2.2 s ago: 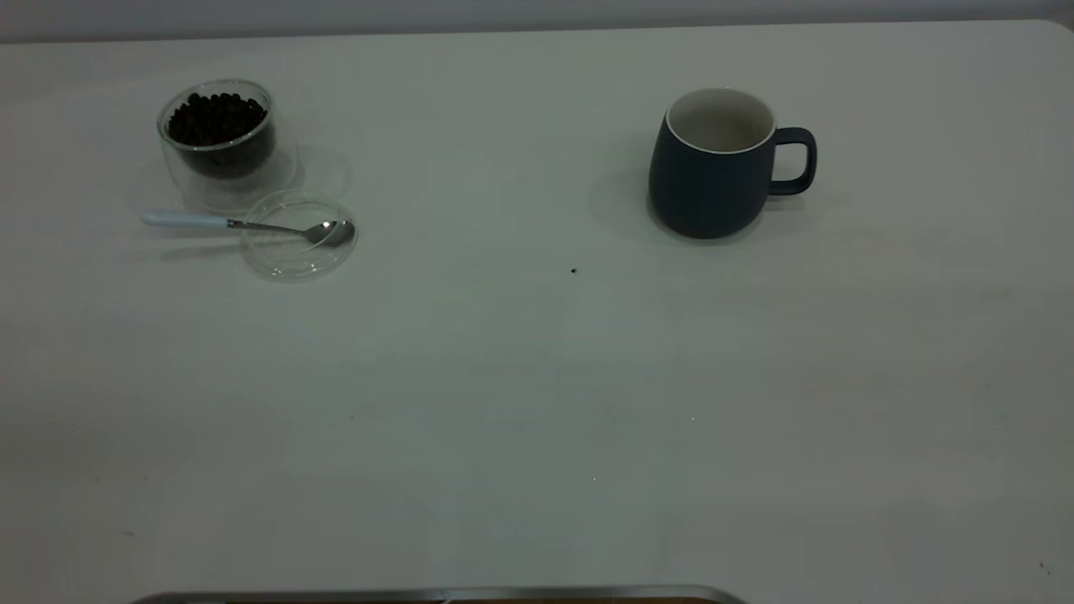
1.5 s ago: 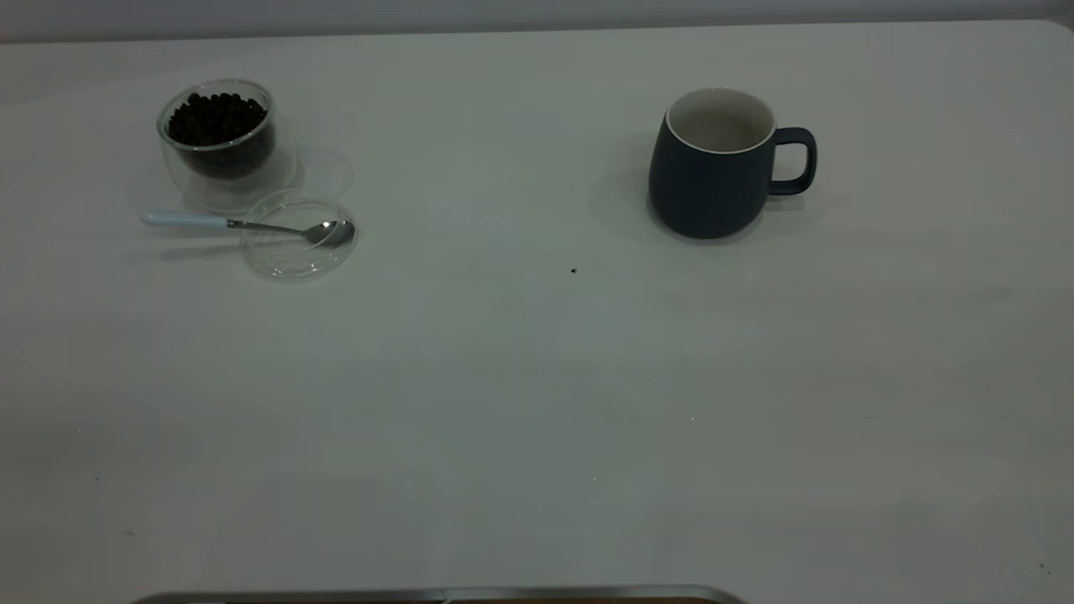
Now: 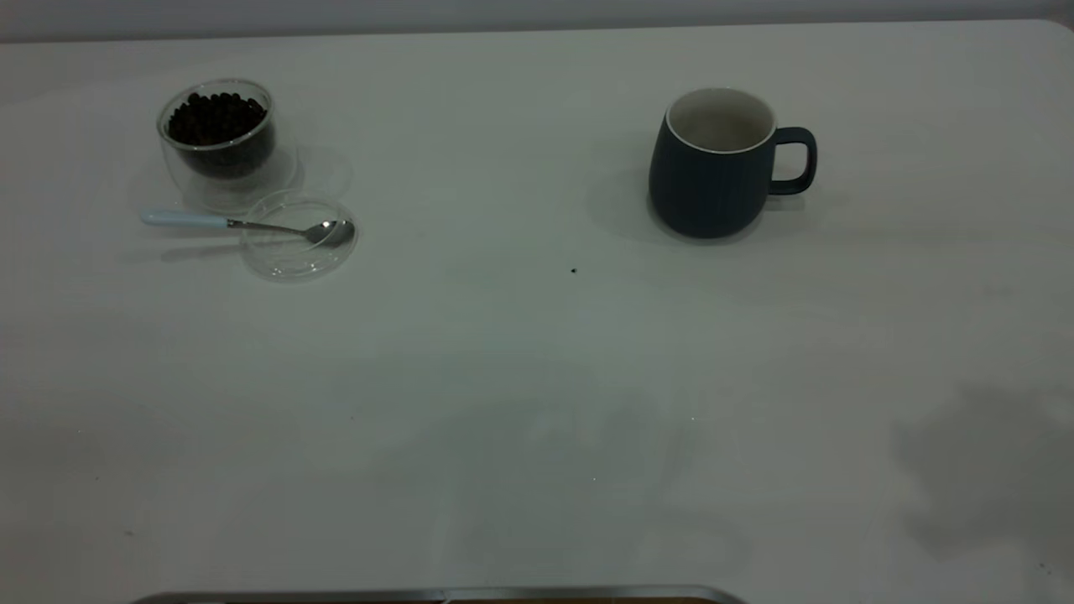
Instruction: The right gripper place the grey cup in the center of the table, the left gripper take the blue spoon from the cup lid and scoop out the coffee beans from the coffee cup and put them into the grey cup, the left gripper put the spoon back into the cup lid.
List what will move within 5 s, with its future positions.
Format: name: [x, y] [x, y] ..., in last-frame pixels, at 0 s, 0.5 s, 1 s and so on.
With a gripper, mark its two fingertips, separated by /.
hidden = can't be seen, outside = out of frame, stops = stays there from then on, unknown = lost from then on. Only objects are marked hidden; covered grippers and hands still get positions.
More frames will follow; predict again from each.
dark grey mug: [722, 163] [722, 163] [722, 163] [711, 164] [656, 168] [601, 172] [554, 176] [542, 175] [531, 175] stops
robot's right gripper: outside [966, 63]/[1012, 16] [871, 118]/[879, 62] [826, 131]/[829, 80] [792, 177]/[792, 128] [709, 204]/[708, 154] [593, 209]/[596, 160] [600, 133]/[612, 86] outside outside outside

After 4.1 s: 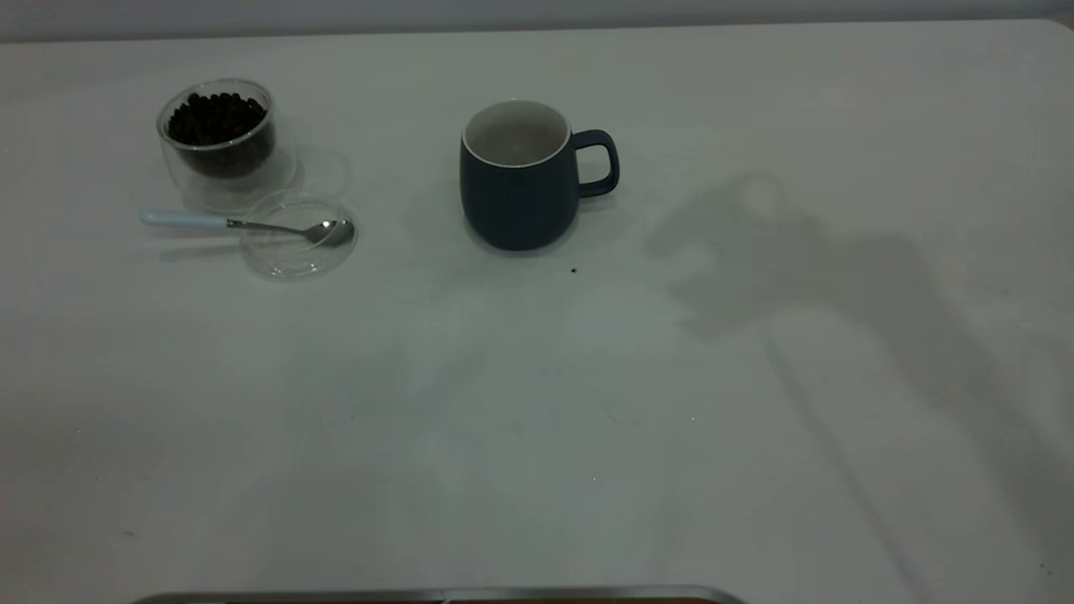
robot's left gripper: outside outside outside outside outside outside outside outside outside outside [36, 181]/[73, 150]

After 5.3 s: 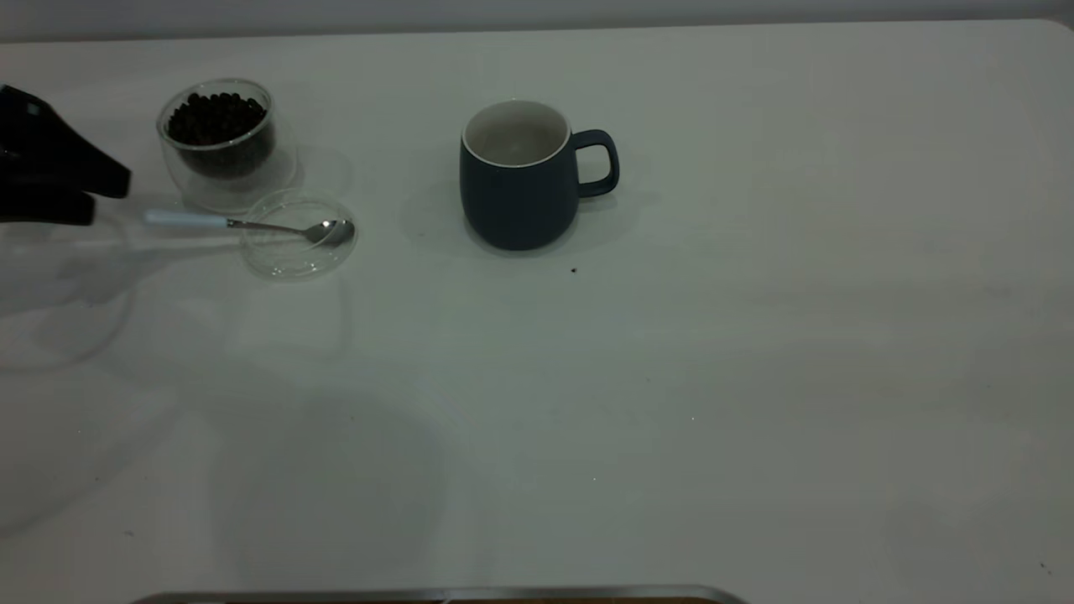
blue-handled spoon: [250, 226] [250, 226] [250, 226] [250, 226] [251, 224] [255, 218] [259, 212] [240, 173] [206, 111] [159, 68] [87, 57]
robot's left gripper: [98, 208]/[133, 181] [145, 219]/[177, 197] [165, 231]/[196, 206] [184, 219]/[214, 196] [196, 228]/[226, 204] [203, 223]/[220, 210] [221, 206]/[227, 200] [193, 202]/[197, 195] [149, 143]/[150, 134] [100, 21]/[101, 12] [15, 31]/[16, 21]

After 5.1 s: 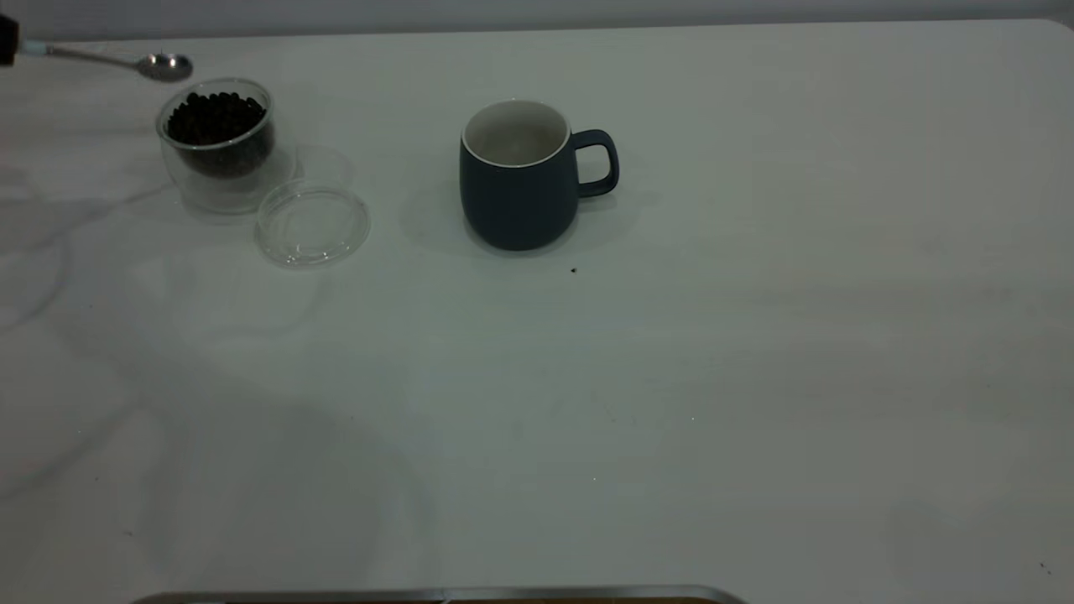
blue-handled spoon: [76, 55] [74, 64] [117, 101] [142, 120] [137, 115] [126, 111] [118, 106] [119, 105] [119, 89] [143, 82] [181, 77]
spoonful of coffee beans: [217, 122] [217, 122] [222, 125] [226, 124] [224, 122] [218, 118] [211, 112] [212, 112] [213, 92] [236, 85] [272, 81]
robot's left gripper: [13, 44]/[15, 35] [19, 54]/[23, 46] [77, 104]/[81, 96] [109, 121]/[112, 112] [98, 109]/[101, 99] [74, 109]/[76, 98] [68, 103]/[69, 92] [68, 103]/[70, 91] [69, 88]/[70, 76] [80, 87]/[81, 74] [127, 75]/[127, 62]

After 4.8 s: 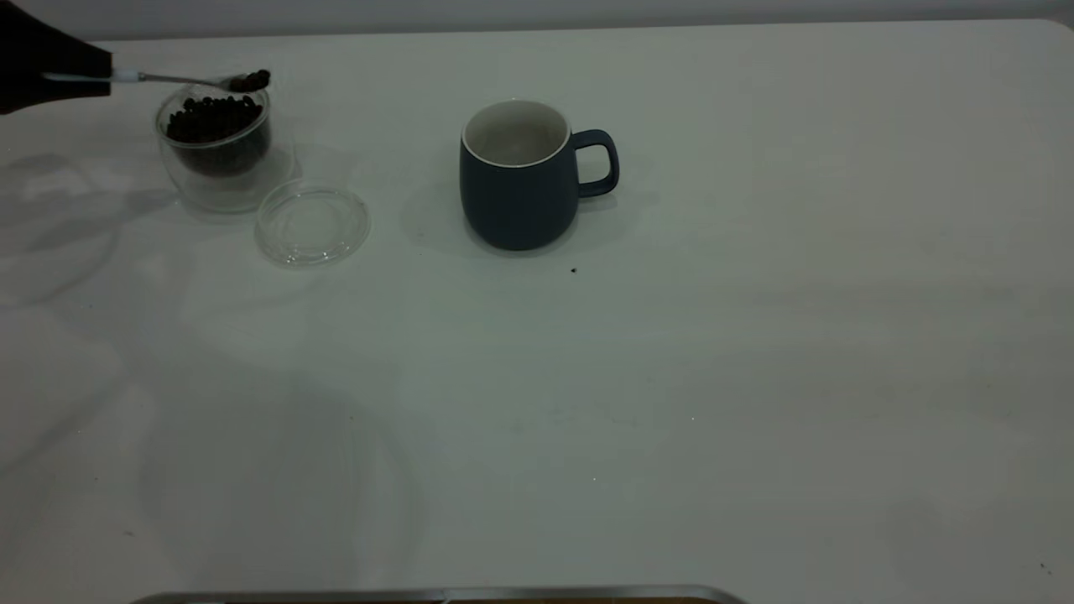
blue-handled spoon: [158, 77] [216, 76] [300, 74] [353, 74] [408, 83] [422, 87] [420, 71] [358, 35] [220, 61] [203, 151] [221, 184]
spoonful of coffee beans: [250, 81] [305, 82] [389, 82] [442, 83] [497, 96] [512, 99] hidden hidden hidden hidden hidden
robot's left gripper: [110, 77]/[111, 65] [174, 74]/[175, 61] [257, 69]/[259, 57] [308, 67]/[311, 54] [368, 75]/[370, 63] [380, 75]/[382, 68] [381, 72]/[383, 73] outside [137, 53]/[143, 45] [157, 148]/[163, 140] [181, 196]/[188, 187]

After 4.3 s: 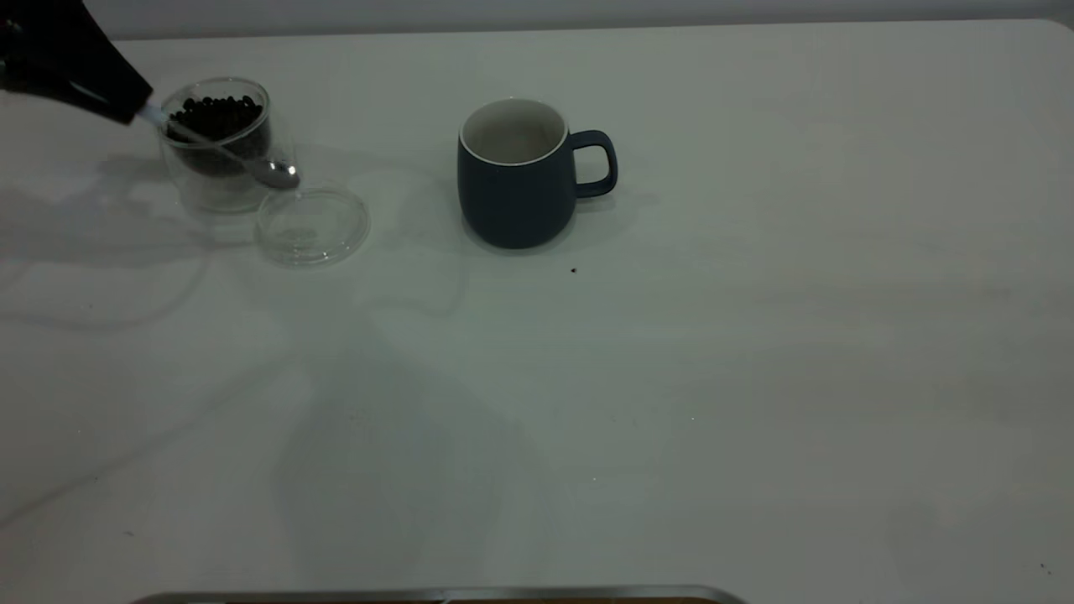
blue-handled spoon: [196, 139] [215, 172] [233, 205] [244, 224] [257, 235] stops
robot's left gripper: [145, 110]/[151, 102] [171, 185]/[178, 177] [196, 215]/[203, 207] [199, 214]/[206, 205] [179, 236]/[211, 205] [106, 206]/[141, 169] outside outside outside outside outside

